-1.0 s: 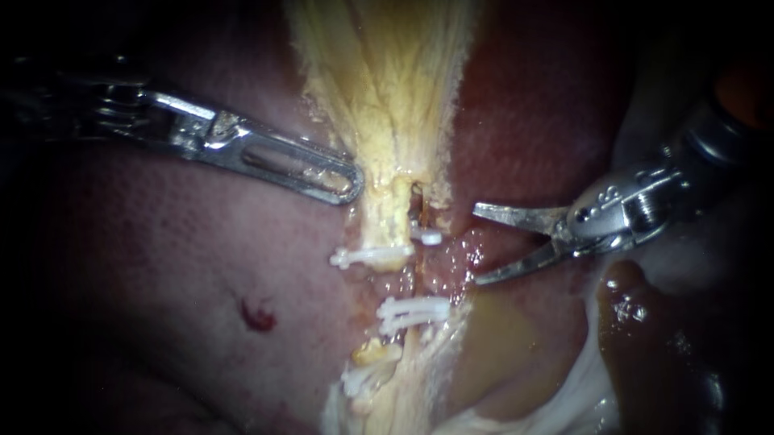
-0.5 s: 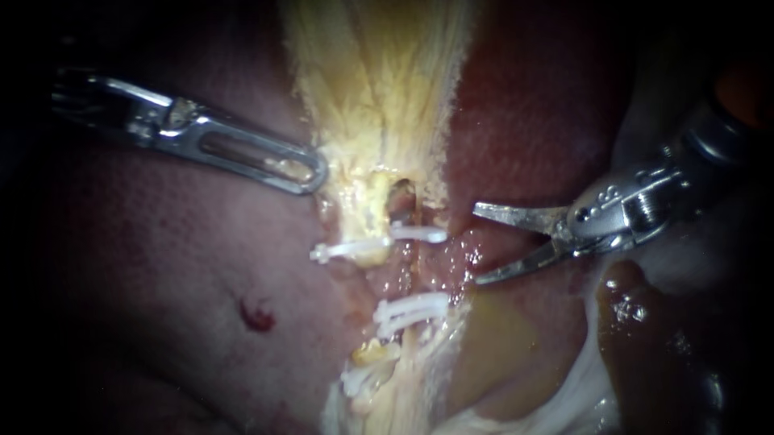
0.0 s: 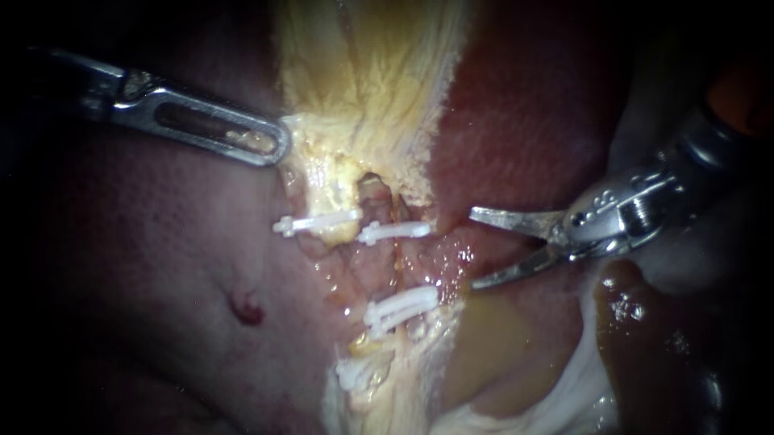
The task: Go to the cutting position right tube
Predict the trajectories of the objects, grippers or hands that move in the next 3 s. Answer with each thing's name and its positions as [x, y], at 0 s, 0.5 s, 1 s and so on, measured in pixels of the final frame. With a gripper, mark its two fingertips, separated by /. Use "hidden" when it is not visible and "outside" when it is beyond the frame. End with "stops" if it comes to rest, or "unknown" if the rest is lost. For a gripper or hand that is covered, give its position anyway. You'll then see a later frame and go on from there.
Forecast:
white surgical clip: [394, 231] [394, 231] [393, 232] [391, 233] [385, 236] [381, 240] [388, 249]
pair of white surgical clips: [402, 309] [402, 309] [400, 312] [399, 315] [393, 318] [389, 323] [398, 330]
right gripper: [470, 213]/[472, 285] [426, 240]/[418, 303] [391, 248]/[395, 308] [356, 256]/[371, 313] [330, 262]/[349, 320] [310, 269]/[334, 330] [315, 284]/[339, 347]

